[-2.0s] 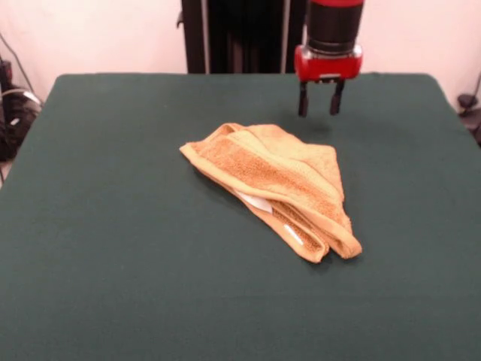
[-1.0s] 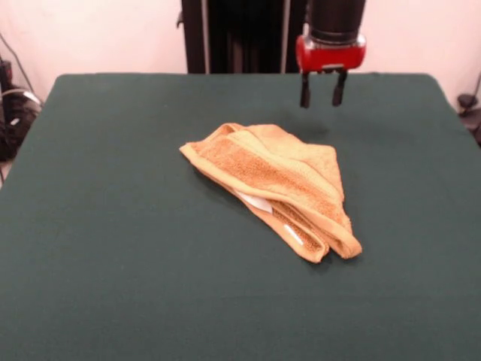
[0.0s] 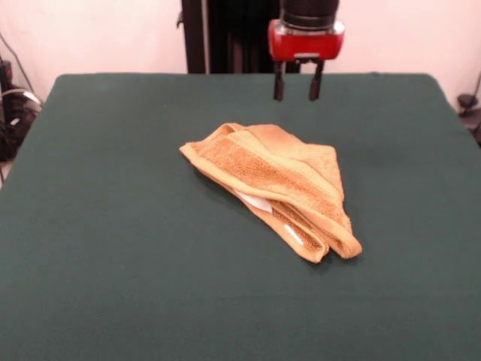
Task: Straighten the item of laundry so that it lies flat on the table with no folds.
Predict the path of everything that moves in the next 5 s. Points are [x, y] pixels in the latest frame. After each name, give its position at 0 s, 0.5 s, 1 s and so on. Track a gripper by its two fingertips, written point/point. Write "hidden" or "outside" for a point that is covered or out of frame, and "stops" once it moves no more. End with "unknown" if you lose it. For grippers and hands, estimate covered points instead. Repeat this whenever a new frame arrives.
red robot gripper: [278, 100]/[313, 99] [254, 111]/[290, 111] [256, 120]/[294, 118] [262, 127]/[301, 126] [265, 141]/[304, 139] [253, 151]/[289, 147] [243, 153]/[279, 150] [247, 165]/[280, 161] stops

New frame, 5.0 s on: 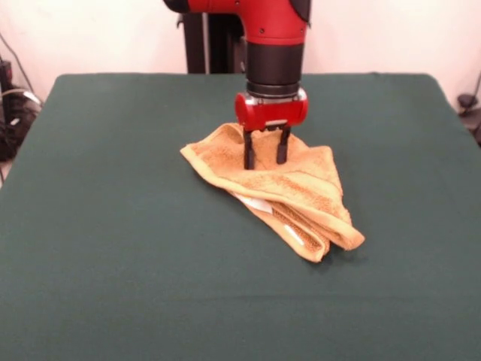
orange towel: [280, 183] [282, 183] [282, 183] [287, 181] [300, 173] [316, 162] [325, 156] [334, 151] [340, 149] [346, 147] [352, 144]
red robot gripper: [249, 168]/[281, 163] [260, 166]/[274, 166] [261, 167]/[275, 166] [272, 159]/[286, 159] [300, 141]/[314, 140] [325, 130]/[339, 129] [337, 126]/[350, 125] [348, 121]/[362, 120] [356, 117]/[371, 117] [364, 114]/[378, 114] [371, 111]/[386, 111]

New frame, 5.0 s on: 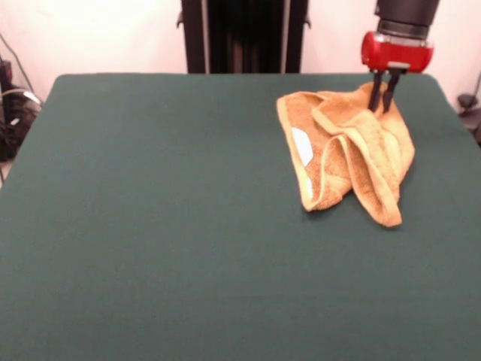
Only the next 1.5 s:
red robot gripper: [371, 111]/[386, 111] [376, 109]/[390, 111] [371, 109]/[386, 111] [360, 111]/[374, 113]

